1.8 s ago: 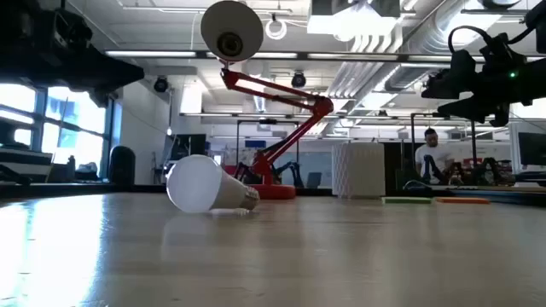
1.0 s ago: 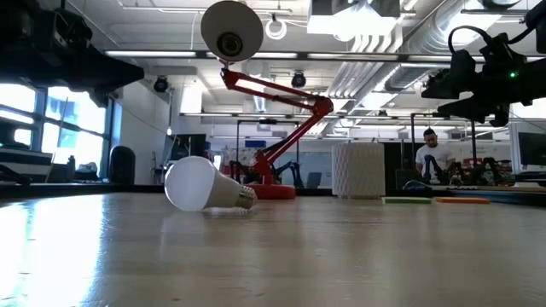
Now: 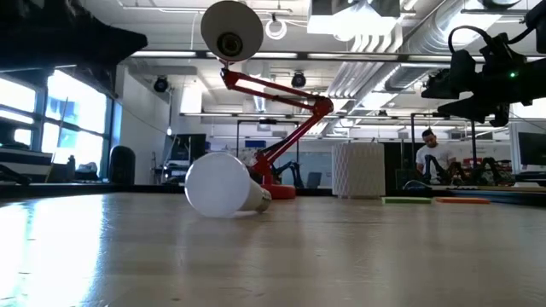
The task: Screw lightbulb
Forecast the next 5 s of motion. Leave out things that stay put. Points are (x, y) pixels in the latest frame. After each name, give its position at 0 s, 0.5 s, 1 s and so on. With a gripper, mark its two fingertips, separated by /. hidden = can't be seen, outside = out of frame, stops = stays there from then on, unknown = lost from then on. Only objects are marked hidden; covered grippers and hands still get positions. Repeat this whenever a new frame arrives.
red desk lamp: (266, 101) (266, 101) (266, 101) (266, 101) (265, 98) (264, 95) (263, 92) (268, 89) (298, 96) (328, 102) (357, 121)
white lightbulb: (225, 186) (225, 186) (214, 185) (207, 185) (212, 185) (218, 185) (223, 185) (213, 185) (211, 185) stops
robot's left gripper: (150, 43)/(150, 42) (189, 92)/(192, 90) (236, 105)/(240, 103) (259, 103)/(265, 99) (258, 94)/(261, 92) (259, 87)/(260, 87) (245, 39)/(245, 38) (244, 6)/(244, 5) (246, 18)/(247, 15) (259, 41)/(262, 34) (266, 60)/(269, 54)

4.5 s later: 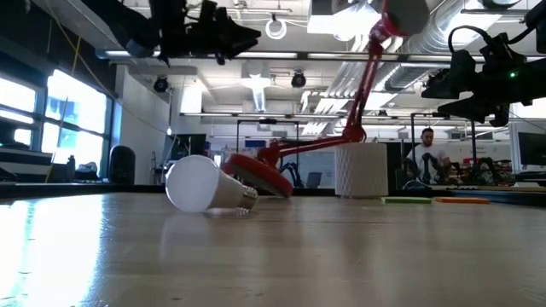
red desk lamp: (328, 102) (357, 121) (385, 140) (414, 159) (414, 159) (414, 159) (414, 159) (414, 159) (412, 159) (410, 159) (407, 159)
robot's left gripper: (259, 41)/(262, 34) (266, 60)/(269, 54) (266, 66)/(269, 60) (266, 68)/(269, 62) (266, 69)/(269, 63) (266, 71)/(269, 66) (311, 65)/(317, 64) (336, 116)/(348, 119) (347, 132)/(363, 136) (345, 142)/(360, 145) (342, 131)/(353, 135)

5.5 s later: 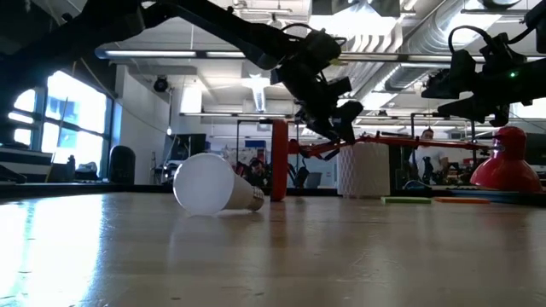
red desk lamp: (406, 159) (401, 159) (396, 156) (385, 149) (366, 135) (353, 121) (333, 104) (284, 84) (232, 76) (224, 90) (225, 94)
robot's left gripper: (334, 140)/(348, 143) (329, 148)/(342, 154) (331, 148)/(335, 150) (319, 151)/(323, 152) (304, 144)/(308, 143) (305, 138)/(308, 135) (313, 120)/(315, 116) (268, 90)/(269, 85) (248, 91)/(248, 85) (241, 111)/(240, 106) (240, 120)/(240, 115)

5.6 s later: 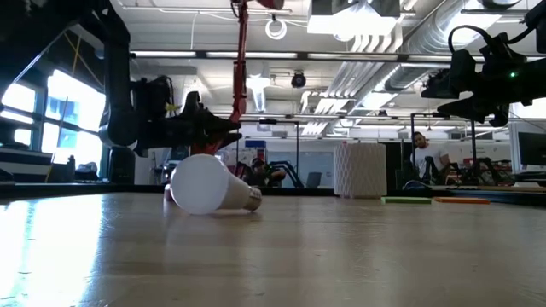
robot's left gripper: (241, 140)/(241, 132) (232, 145)/(229, 131) (225, 128)/(221, 114) (208, 115)/(206, 104) (193, 93)/(191, 88) (197, 102)/(196, 100) (197, 104)/(198, 102) (197, 105)/(198, 103) (189, 107)/(191, 105) (196, 130)/(199, 128) (201, 147)/(204, 145)
robot's right gripper: (421, 96)/(436, 110) (421, 96)/(436, 110) (421, 96)/(436, 110) (421, 96)/(436, 110) (421, 96)/(436, 110) (418, 65)/(423, 93) (351, 72)/(368, 89) (334, 72)/(355, 64) (290, 67)/(297, 72) (248, 53)/(249, 54) (232, 50)/(232, 50)

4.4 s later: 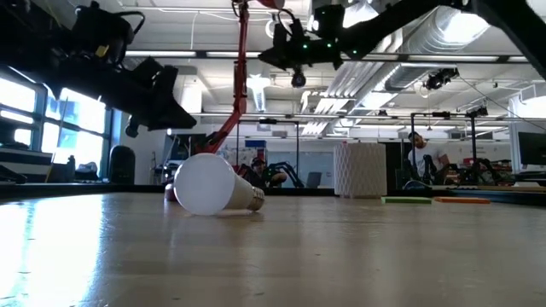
robot's left gripper: (194, 125)/(196, 123) (200, 146)/(203, 144) (200, 149)/(203, 147) (204, 122)/(207, 121) (208, 123)/(210, 122) (208, 124)/(210, 122) (207, 127)/(209, 125) (206, 132)/(208, 130) (209, 127)/(211, 125) stops
robot's right gripper: (256, 55)/(256, 56) (233, 49)/(233, 50) (227, 56)/(227, 56) (232, 74)/(232, 74) (254, 67)/(259, 73) (235, 38)/(238, 44) (233, 42)/(240, 49) (245, 71)/(249, 78) (239, 35)/(238, 45) (229, 38)/(225, 48) (220, 38)/(218, 46)

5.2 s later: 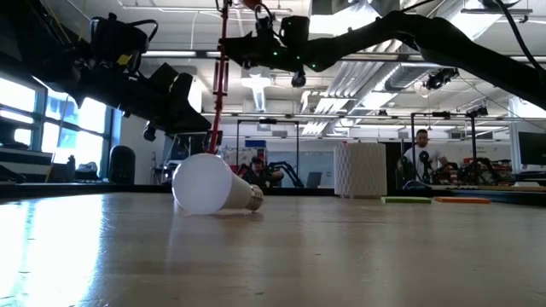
red desk lamp: (218, 100) (219, 99) (219, 97) (218, 95) (218, 95) (216, 95) (221, 97) (221, 97) (225, 95) (240, 94) (242, 97)
robot's right gripper: (219, 37)/(217, 44) (218, 42)/(217, 45) (210, 44)/(209, 47) (209, 50)/(207, 52) (206, 52)/(204, 53) (202, 60)/(200, 60) (216, 58)/(215, 60) (213, 46)/(212, 52) (213, 33)/(212, 38) (227, 16)/(225, 23) (235, 45)/(238, 50)

